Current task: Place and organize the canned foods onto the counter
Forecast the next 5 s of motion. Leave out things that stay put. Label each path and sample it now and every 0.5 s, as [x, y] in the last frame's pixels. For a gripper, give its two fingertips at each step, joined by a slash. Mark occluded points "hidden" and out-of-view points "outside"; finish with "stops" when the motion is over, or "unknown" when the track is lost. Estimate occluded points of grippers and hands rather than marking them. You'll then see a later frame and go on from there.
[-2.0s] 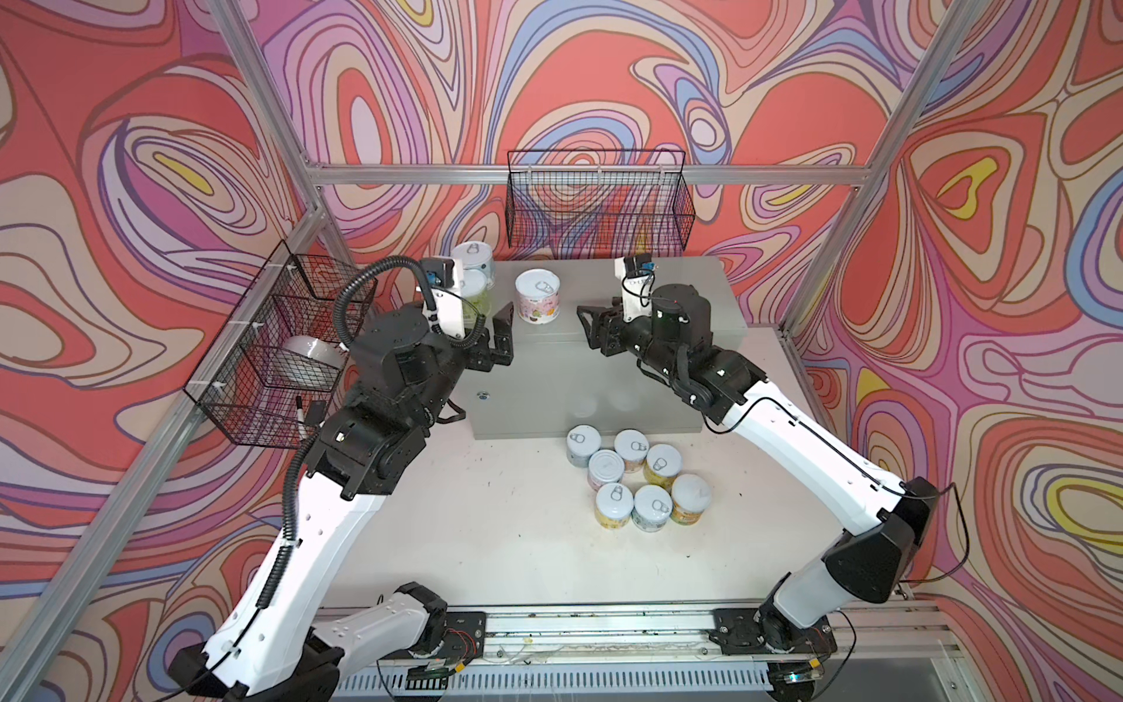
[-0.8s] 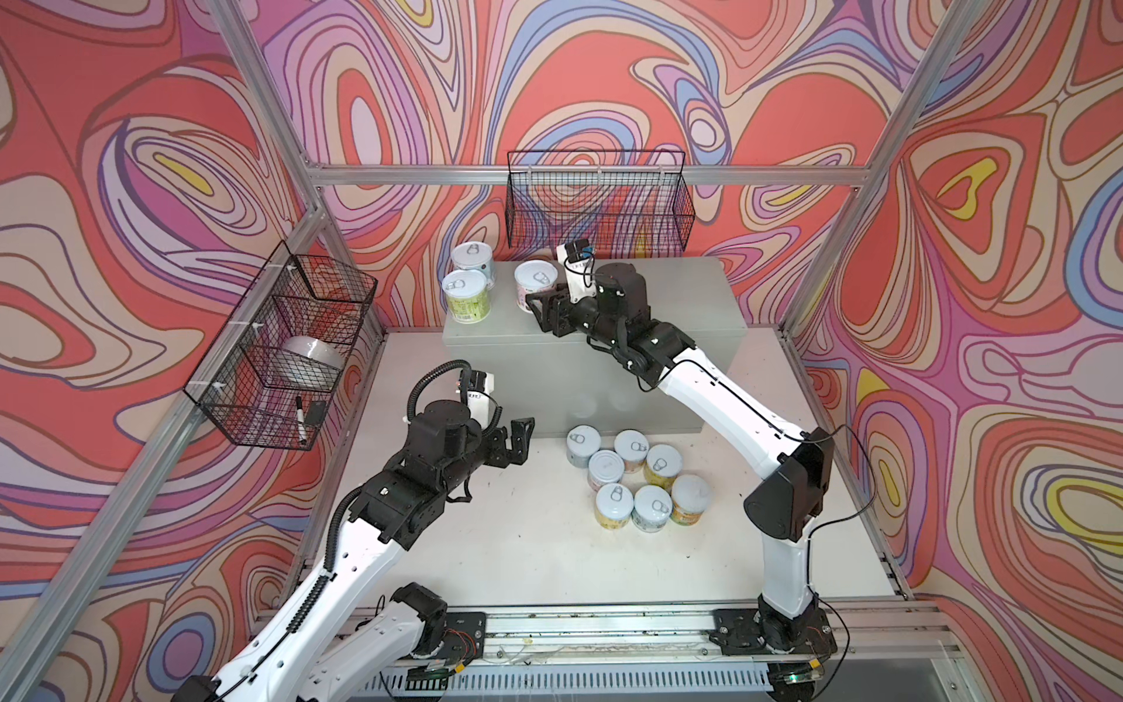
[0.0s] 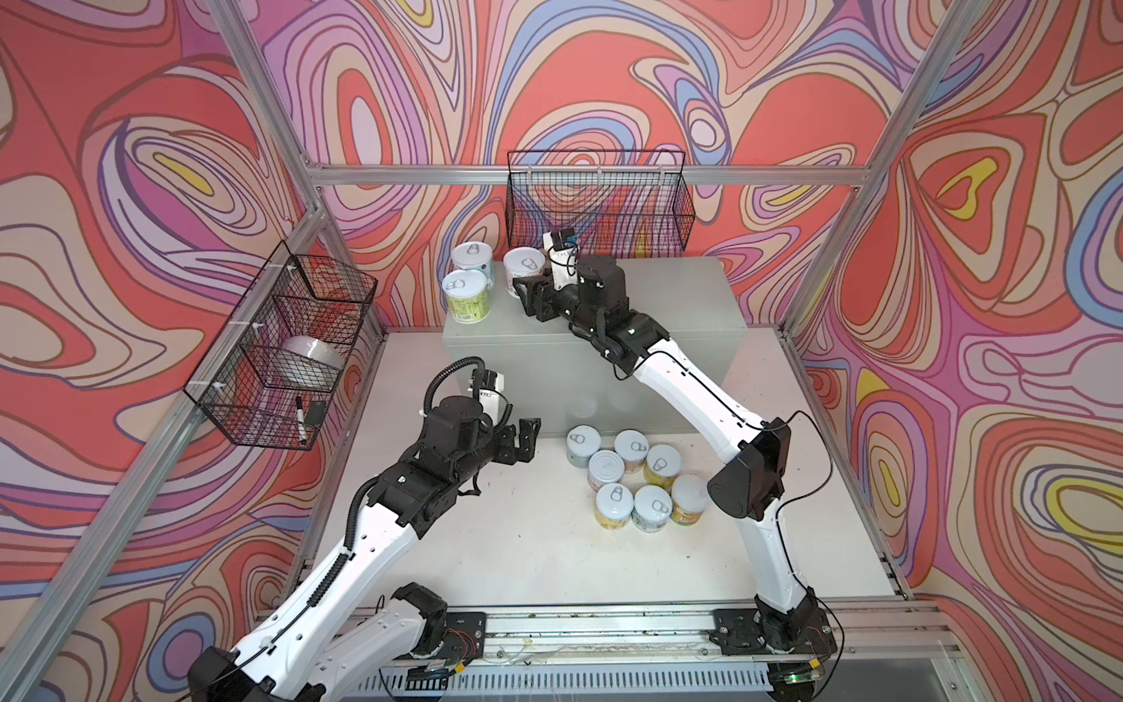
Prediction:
yellow-label can: [612, 505] [612, 505] [612, 505] [612, 505] [612, 505] [612, 505] [612, 505] [615, 501] [615, 499] [606, 501] [588, 502]
robot's left gripper: [495, 416]/[539, 422] [496, 417]/[540, 423] [496, 417]/[542, 424] [515, 439]/[559, 451] [550, 479]/[588, 503] [580, 500]/[614, 530] [599, 490]/[634, 518] [604, 486]/[638, 511] [608, 487]/[632, 504] [596, 490]/[623, 508] [574, 490]/[601, 508]
robot's right gripper: [515, 281]/[544, 272] [511, 274]/[540, 266] [510, 273]/[541, 264] [547, 282]/[583, 270] [614, 369]/[657, 359] [631, 398]/[674, 392] [632, 398]/[676, 393] [636, 400]/[680, 395] [636, 401]/[680, 396] [633, 403]/[677, 397] [629, 405]/[672, 399]

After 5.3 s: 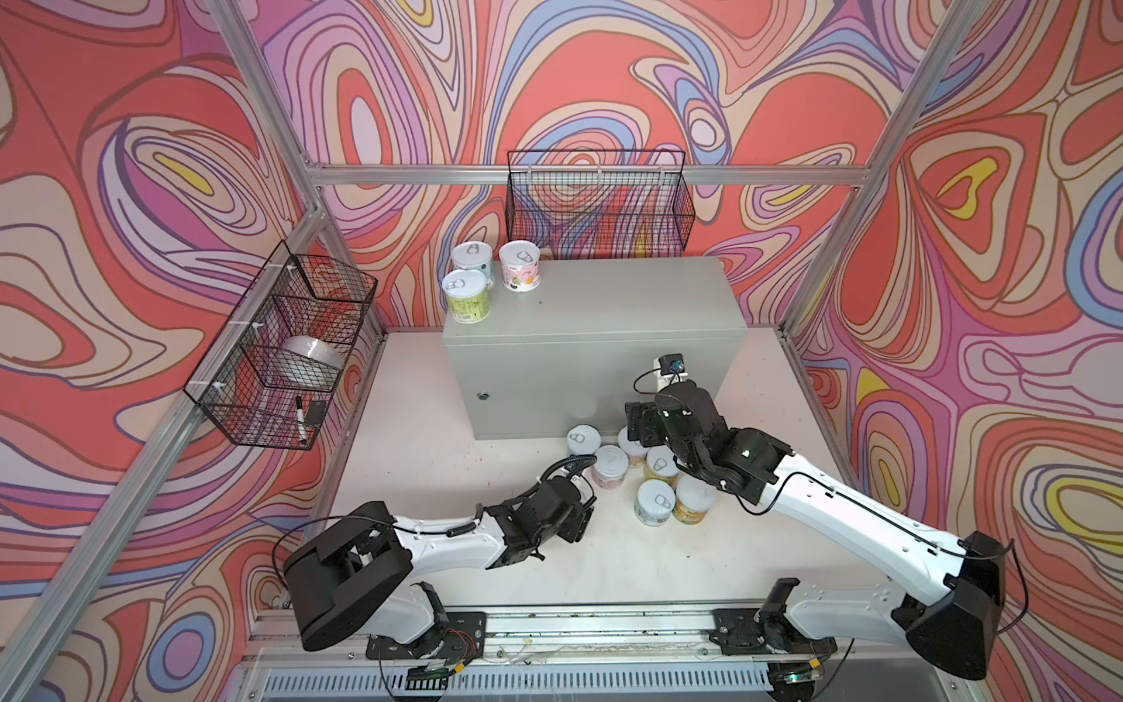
yellow-label can: [576, 502] [572, 472] [549, 388] [533, 355] [535, 325] [536, 315] [537, 307] stops
robot's left gripper: [563, 493]/[590, 509] [561, 466]/[590, 480] [544, 374]/[580, 384] [526, 331]/[564, 339] [527, 305]/[564, 310] [525, 292]/[561, 294] [528, 290]/[563, 292] [523, 281]/[569, 283] [511, 254]/[564, 259] [453, 277]/[515, 282] [451, 335]/[506, 339]
robot's right gripper: [627, 406]/[669, 400] [625, 398]/[668, 393] [635, 363]/[680, 362] [638, 347]/[684, 346] [636, 335]/[682, 335] [629, 331]/[674, 331] [623, 330]/[668, 329] [615, 325]/[660, 324] [606, 323]/[640, 319] [576, 318]/[605, 309] [551, 319]/[576, 309]

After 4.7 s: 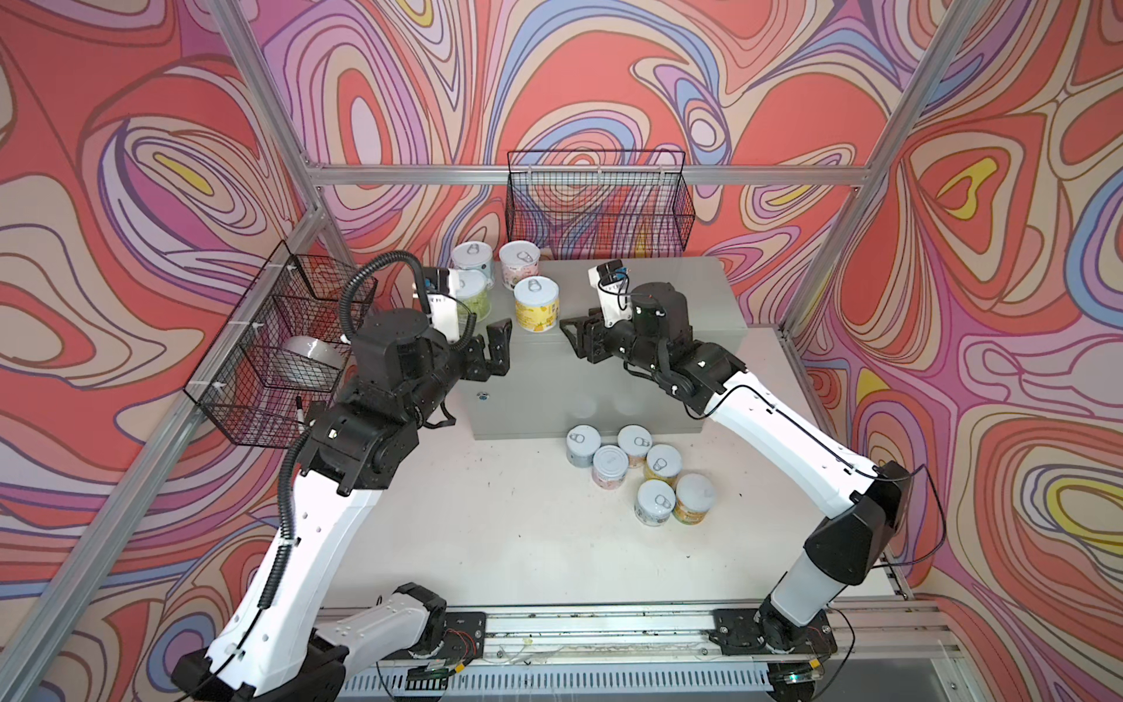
robot's left gripper: [454, 319]/[510, 323] [452, 350]/[506, 353] [458, 381]/[507, 382] [458, 382]/[507, 384] [457, 387]/[509, 388] [474, 403]/[521, 404] [518, 441]/[560, 452] [531, 452]/[571, 464] [546, 463]/[581, 474] [554, 458]/[588, 468] [561, 451]/[596, 461]
robot's right gripper: [561, 323]/[587, 313] [541, 313]/[566, 303] [524, 314]/[548, 301] [512, 313]/[536, 300] [512, 312]/[536, 299] [558, 317]/[590, 301] [595, 397]/[629, 381] [610, 441]/[645, 430] stops

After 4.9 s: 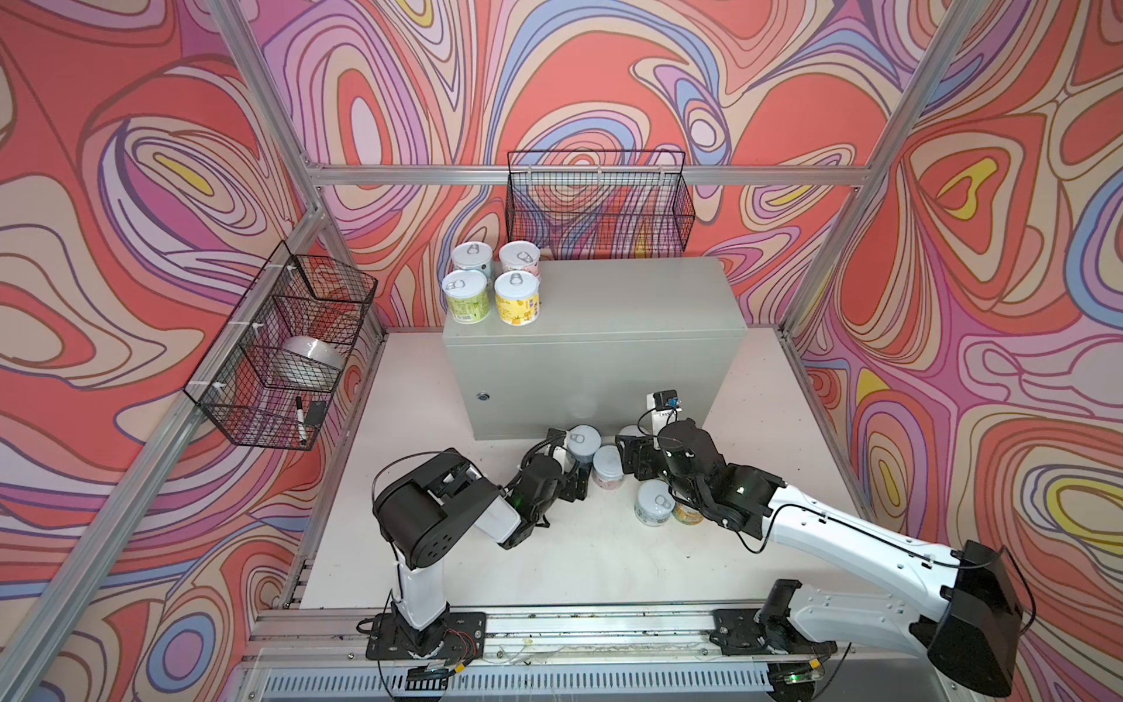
light blue can: [583, 446] [584, 444] [583, 445] [581, 446] [578, 450] [574, 448] [579, 407] [590, 344] [599, 299] stops
robot's left gripper: [557, 456]/[591, 466] [565, 445]/[603, 455] [562, 440]/[601, 448] [564, 440]/[598, 447] [569, 448]/[594, 456] [566, 450]/[594, 462] [554, 414]/[587, 426] [571, 337]/[609, 351] [585, 299]/[622, 310] stops
robot's right gripper: [616, 438]/[651, 432] [617, 439]/[652, 432] [618, 440]/[653, 434] [619, 440]/[654, 434] [617, 442]/[651, 435] [624, 430]/[659, 427] [641, 416]/[678, 419] [646, 405]/[684, 409] [657, 383]/[696, 389] [667, 375]/[706, 381] [657, 373]/[698, 377]

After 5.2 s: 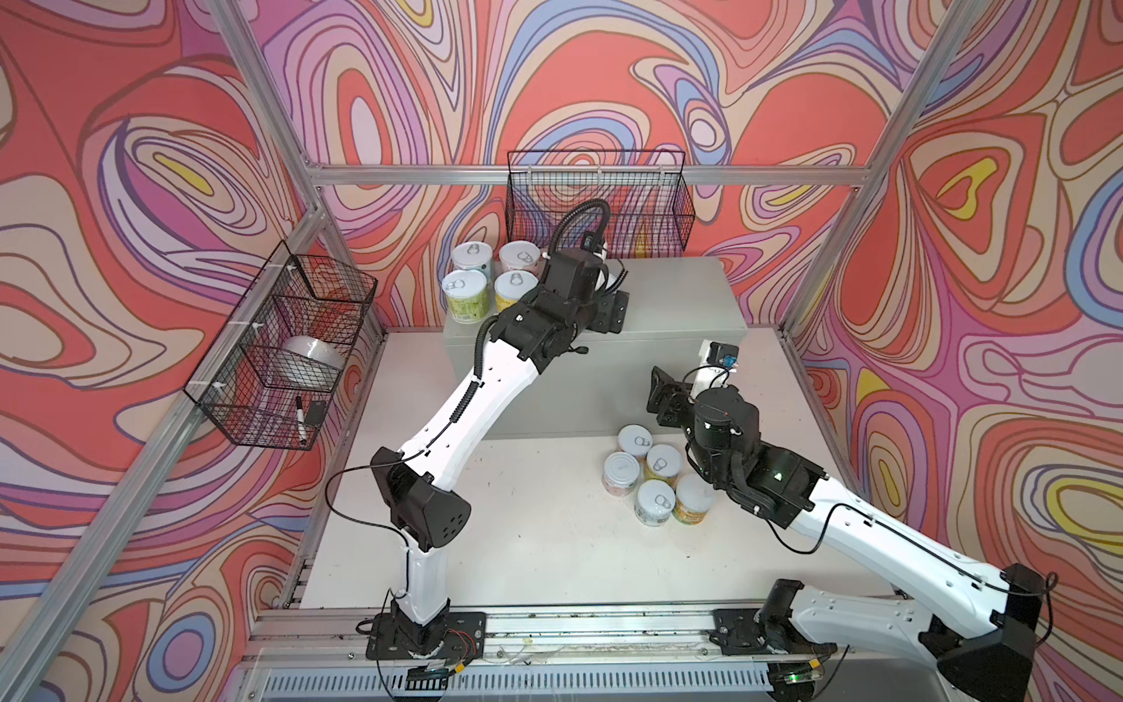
light blue can: [597, 291] [594, 297] [593, 298] [593, 297] [591, 295] [578, 280] [569, 269] stops
robot's left gripper: [574, 288]/[622, 299] [566, 268]/[618, 280] [543, 254]/[601, 265] [515, 331]/[567, 347] [523, 393]/[567, 405] [517, 398]/[561, 409] [519, 399]/[563, 410] [514, 404]/[561, 415] [513, 408]/[560, 420] [535, 410]/[579, 423] [542, 417]/[585, 433]
robot's right gripper: [655, 369]/[696, 374] [653, 361]/[693, 364] [622, 327]/[658, 319] [601, 319]/[633, 306] [587, 308]/[617, 296] [571, 297]/[598, 286] [562, 285]/[589, 274] [556, 277]/[583, 267] [569, 288]/[602, 277] [615, 308]/[652, 297] [614, 376]/[650, 363]

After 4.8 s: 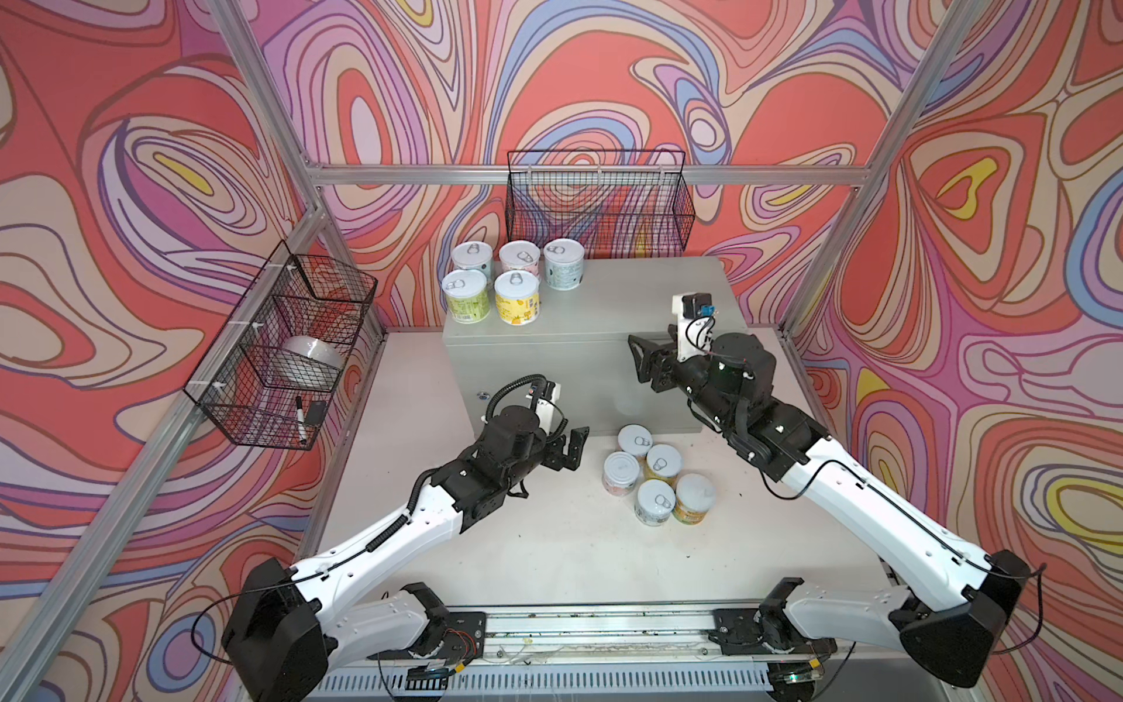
pink-label can: [619, 472] [619, 472] [619, 472] [619, 472] [619, 472] [618, 468] [615, 465] [611, 465] [605, 462] [595, 415] [586, 346]
robot's left gripper: [543, 415]/[587, 430] [545, 425]/[587, 443] [575, 451]/[613, 474] [591, 464]/[625, 490] [596, 463]/[630, 487] [602, 453]/[637, 476] [607, 452]/[633, 468] [603, 456]/[630, 473] [595, 457]/[622, 476] [582, 418]/[615, 434] [578, 340]/[618, 359]
robot's right gripper: [628, 340]/[665, 330] [632, 428]/[667, 418] [641, 452]/[682, 446] [637, 446]/[678, 441] [635, 448]/[677, 443] [636, 448]/[677, 443] [637, 447]/[679, 442] [639, 447]/[680, 442] [640, 439]/[681, 436] [670, 421]/[714, 425] [677, 406]/[722, 412]

